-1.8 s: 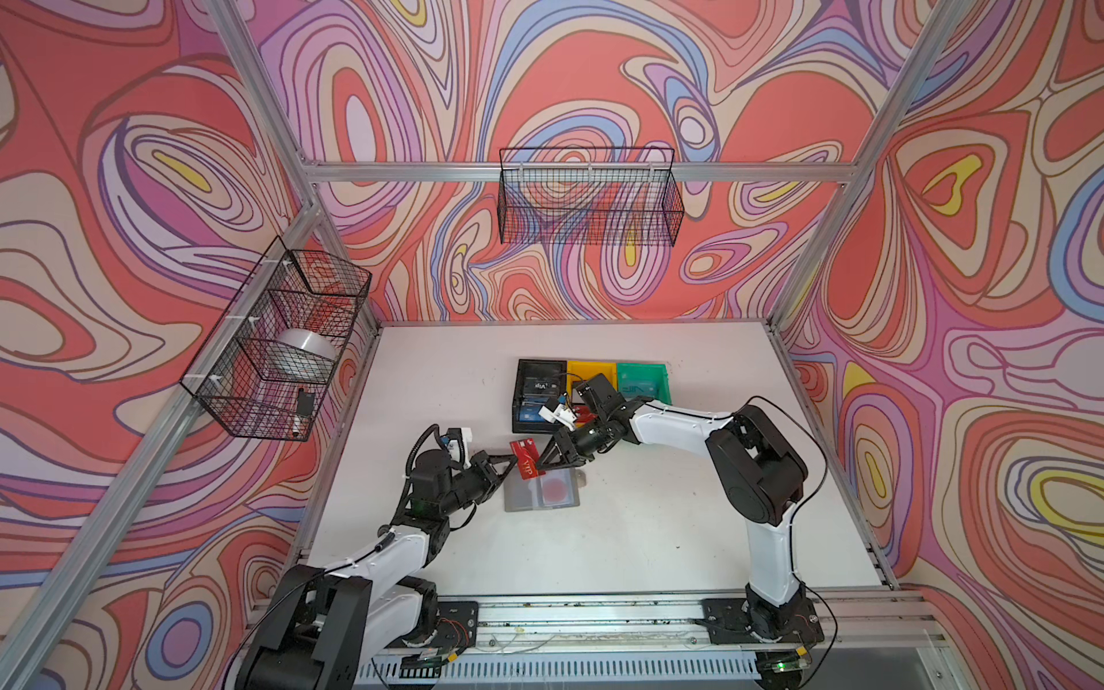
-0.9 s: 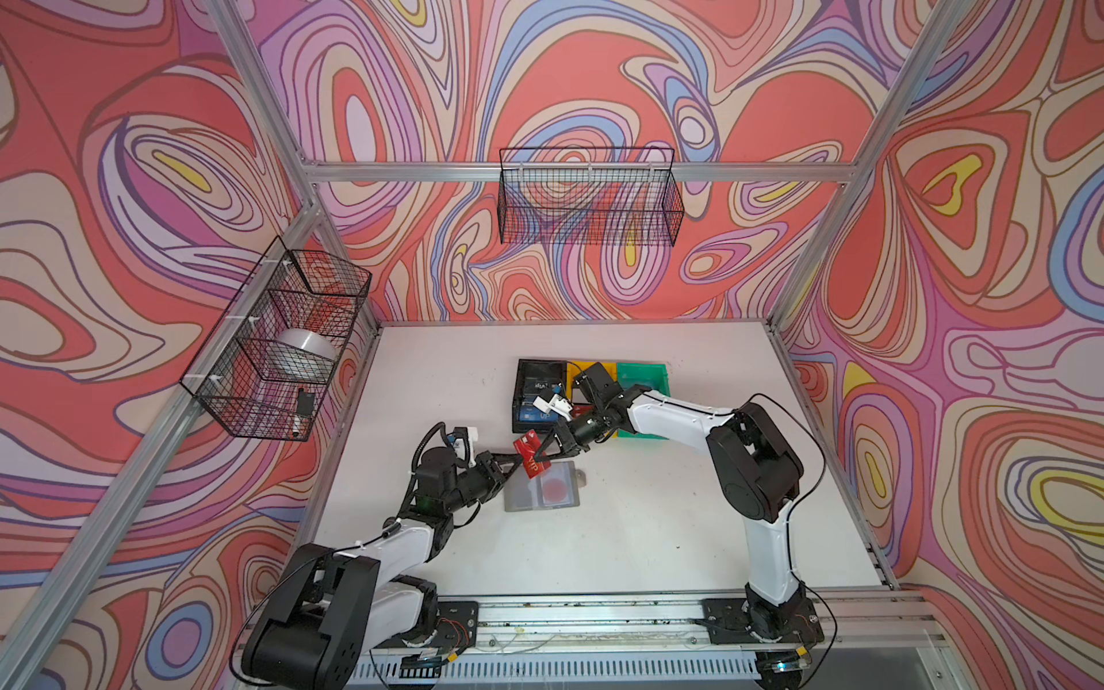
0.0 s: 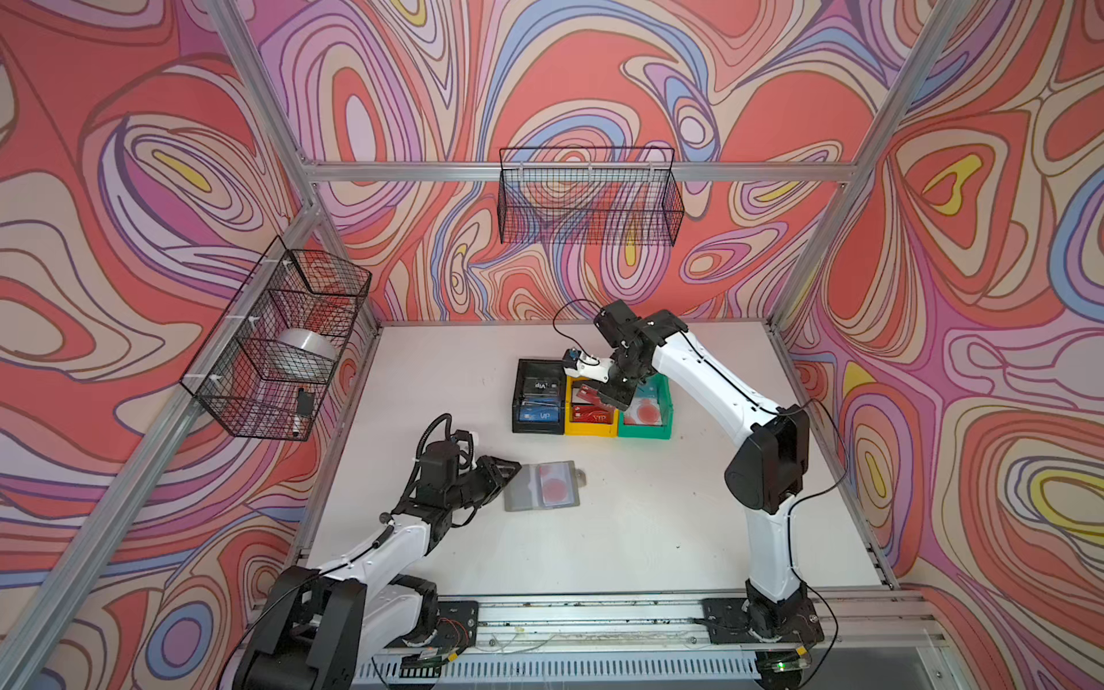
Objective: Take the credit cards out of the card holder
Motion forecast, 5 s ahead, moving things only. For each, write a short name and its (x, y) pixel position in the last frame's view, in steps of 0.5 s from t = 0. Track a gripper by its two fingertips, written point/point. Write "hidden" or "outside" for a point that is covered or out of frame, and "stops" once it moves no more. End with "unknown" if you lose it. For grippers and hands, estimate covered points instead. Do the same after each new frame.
robot's left gripper: (516, 472)/(520, 467) (516, 474)/(521, 470) (517, 475)/(521, 470) (517, 479)/(521, 473) (517, 479)/(521, 474) (517, 479)/(521, 474) (517, 479)/(521, 474) (517, 479)/(521, 474) (510, 490)/(515, 486) stops
robot's right gripper: (605, 401)/(605, 401) (604, 408)/(604, 408) (602, 412)/(602, 411) (601, 415)/(602, 410) (597, 410)/(597, 409) (595, 416)/(595, 416) (595, 419)/(596, 413) (590, 403)/(594, 390) (567, 447)/(571, 441) (559, 472)/(563, 469) (564, 478)/(568, 475)

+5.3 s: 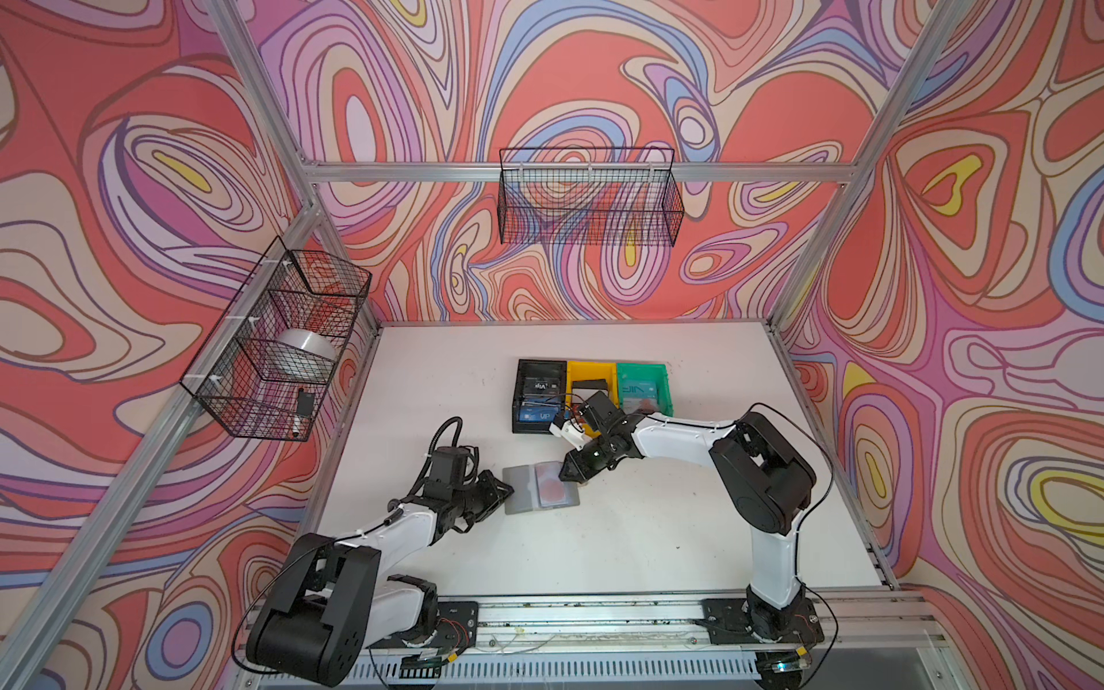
robot's left gripper: (509, 494)/(513, 490) (511, 492)/(514, 489) (511, 492)/(515, 489) (511, 492)/(515, 489) (505, 493)/(510, 489) (511, 483)/(516, 479) (522, 485)/(527, 481) stops
robot's right gripper: (561, 478)/(564, 476) (555, 482)/(558, 480) (543, 481)/(546, 479) (524, 484)/(527, 482) (525, 488)/(528, 485) (555, 474)/(559, 472) (569, 475)/(574, 472) (567, 476)/(572, 475) (563, 477)/(567, 475) stops

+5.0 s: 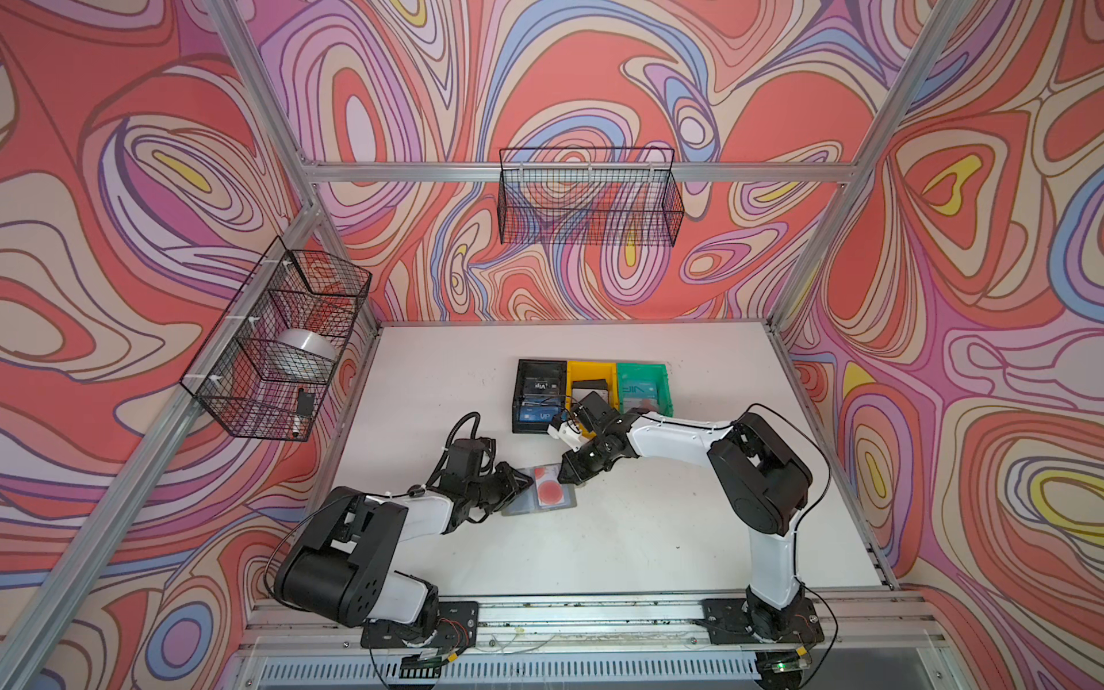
white card with red circles: (547, 486) (543, 486) (543, 486) (543, 486) (538, 487) (523, 490) (512, 485) (523, 476) (524, 464) (524, 461) (539, 451)
robot's left gripper: (529, 485)/(533, 482) (529, 487)/(533, 483) (533, 485)/(534, 484) (534, 484)/(534, 484) (528, 486)/(528, 486) (512, 490)/(512, 490) (501, 479)/(501, 479) (513, 473)/(513, 473) (514, 462)/(514, 462) (515, 459)/(515, 459) (511, 472)/(514, 468)
robot's right gripper: (559, 481)/(563, 479) (555, 481)/(558, 479) (555, 481)/(558, 479) (555, 481)/(558, 479) (554, 481)/(557, 480) (553, 481)/(556, 480) (543, 482)/(553, 478) (535, 481)/(544, 478) (532, 471)/(541, 466) (528, 468)/(533, 466) (537, 457)/(538, 457)

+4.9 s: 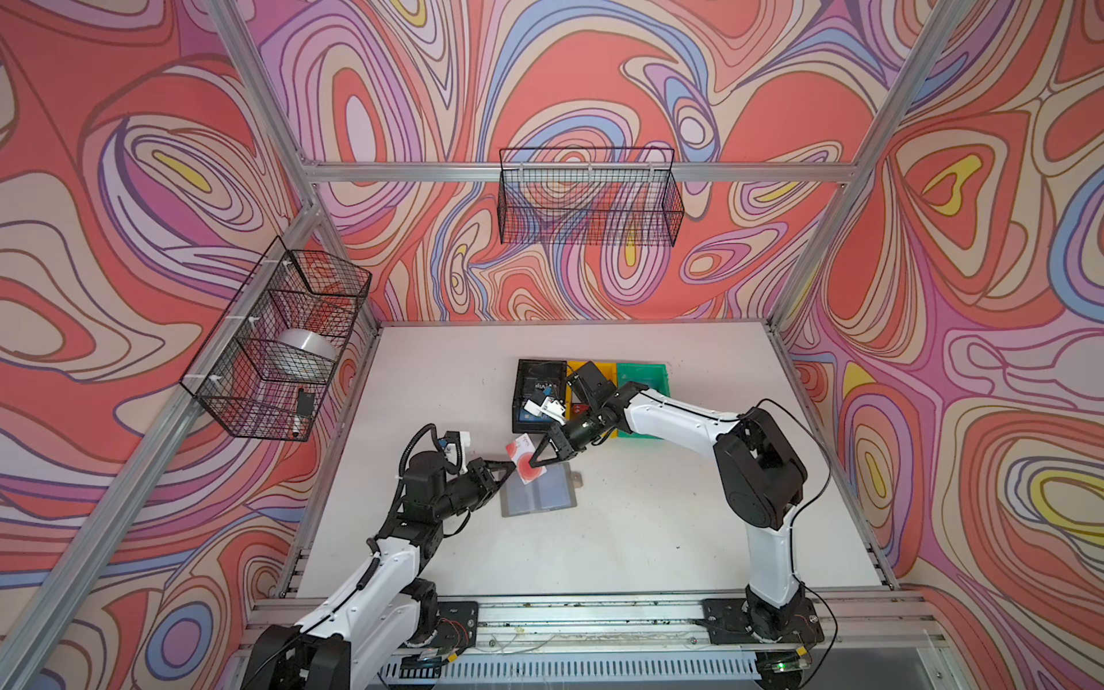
white card with red circles: (524, 459) (600, 419) (635, 404) (643, 405) stops
robot's left gripper: (513, 468)/(514, 466) (510, 476)/(513, 472) (509, 478)/(513, 474) (507, 479)/(511, 475) (507, 480)/(511, 476) (507, 480)/(511, 476) (507, 482)/(511, 477) (503, 476)/(511, 469) (450, 427)/(490, 419) (423, 430)/(465, 426) (423, 434)/(463, 431)
robot's right gripper: (532, 463)/(533, 463) (589, 427)/(589, 427) (664, 393)/(664, 392) (660, 395)/(660, 394) (657, 406)/(657, 406) (655, 418)/(655, 417) (648, 420)/(649, 416) (650, 391)/(655, 381) (691, 368)/(713, 360) (698, 394)/(720, 393) (691, 415)/(712, 413)

